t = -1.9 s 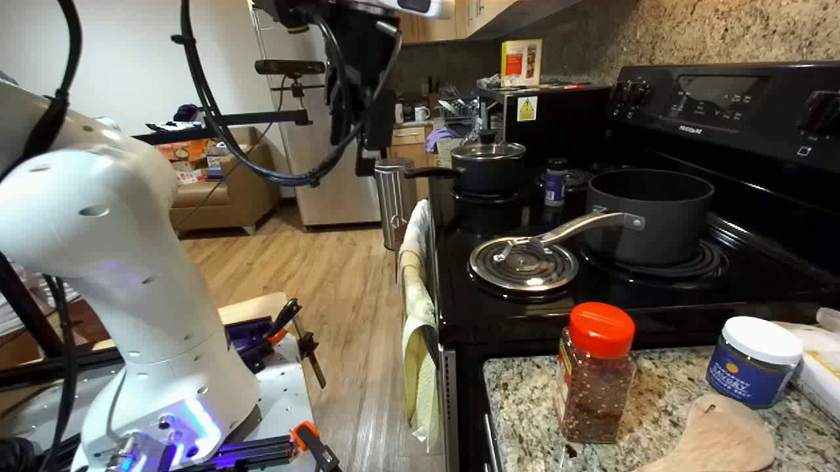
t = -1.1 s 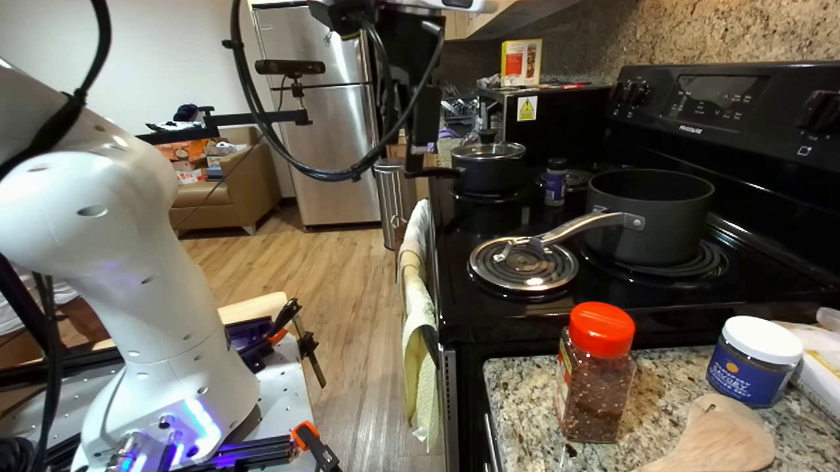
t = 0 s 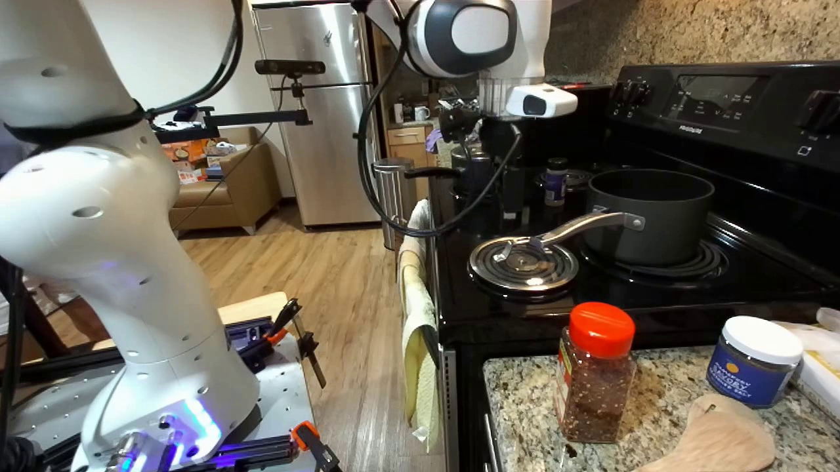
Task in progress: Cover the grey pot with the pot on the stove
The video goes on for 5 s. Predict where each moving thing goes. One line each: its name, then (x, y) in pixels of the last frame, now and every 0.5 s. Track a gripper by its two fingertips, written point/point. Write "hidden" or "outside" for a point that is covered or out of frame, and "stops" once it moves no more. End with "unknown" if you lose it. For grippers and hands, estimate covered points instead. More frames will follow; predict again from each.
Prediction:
gripper: (506, 231)/(498, 211) (522, 245)/(514, 225) (535, 242)/(523, 222) (533, 241)/(522, 220) (534, 243)/(523, 222) (533, 243)/(521, 223) (532, 231)/(521, 211) (521, 200)/(513, 182) (512, 190)/(504, 174) (512, 190)/(504, 174) (514, 212)/(506, 194)

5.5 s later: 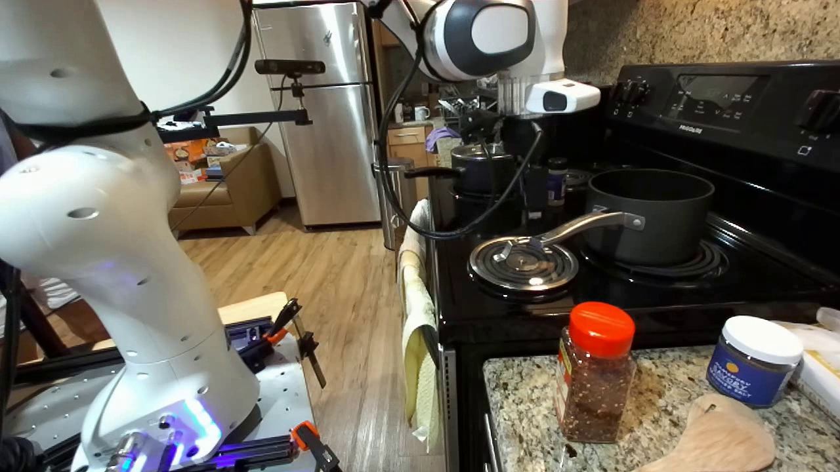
glass pot lid with metal rim and handle: (524, 264) (524, 264) (524, 264) (524, 264) (521, 260) (511, 222) (529, 181) (555, 140) (571, 132) (595, 131) (632, 142)
gripper: (532, 231)/(523, 212) (535, 253)/(524, 232) (538, 259)/(528, 245) (536, 256)/(532, 251) (534, 254)/(530, 249) (520, 218)/(515, 214) (537, 165)/(531, 162) (568, 128)/(561, 127) (571, 132)/(564, 131) (608, 113)/(600, 113) (647, 134)/(639, 133)

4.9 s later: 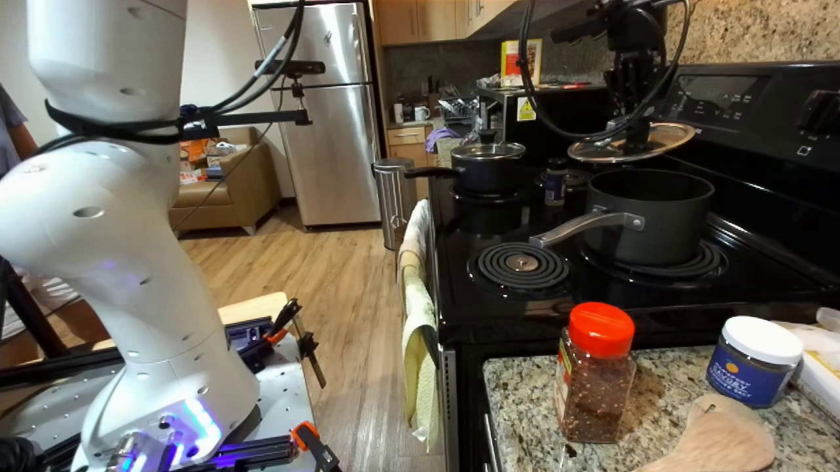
glass pot lid with metal rim and handle: (631, 142) (639, 147) (640, 146) (637, 146) (635, 153) (632, 159) (628, 158) (624, 158) (644, 158) (662, 169) (656, 178)
gripper: (643, 131)/(635, 130) (655, 140)/(647, 138) (648, 139)/(641, 137) (650, 137)/(644, 136) (647, 146)/(641, 144) (644, 151)/(638, 149) (637, 150)/(635, 148) (633, 150)/(631, 148) (651, 149)/(649, 146) (684, 162)/(681, 159) (665, 174)/(662, 171)

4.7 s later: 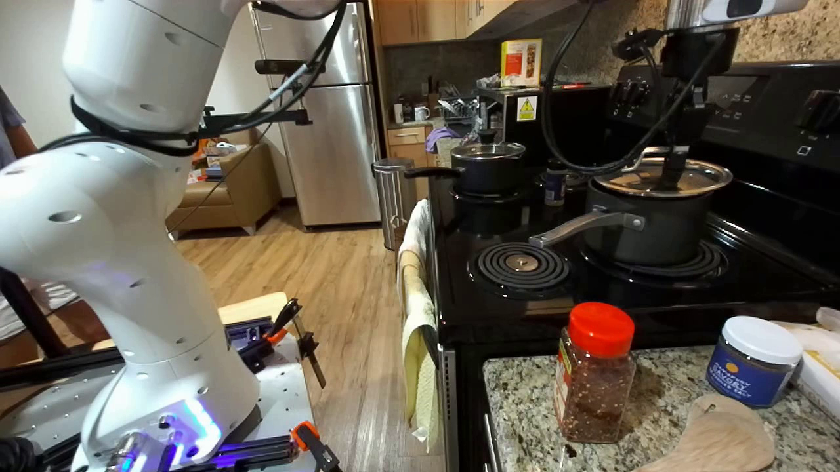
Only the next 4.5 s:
gripper: (676, 169)/(674, 165) (664, 174)/(661, 171) (660, 174)/(656, 171) (664, 172)/(659, 169) (666, 176)/(660, 172) (680, 165)/(661, 154) (692, 109)/(659, 99) (658, 129)/(621, 119) (596, 106)/(566, 95) (512, 89)/(488, 81)

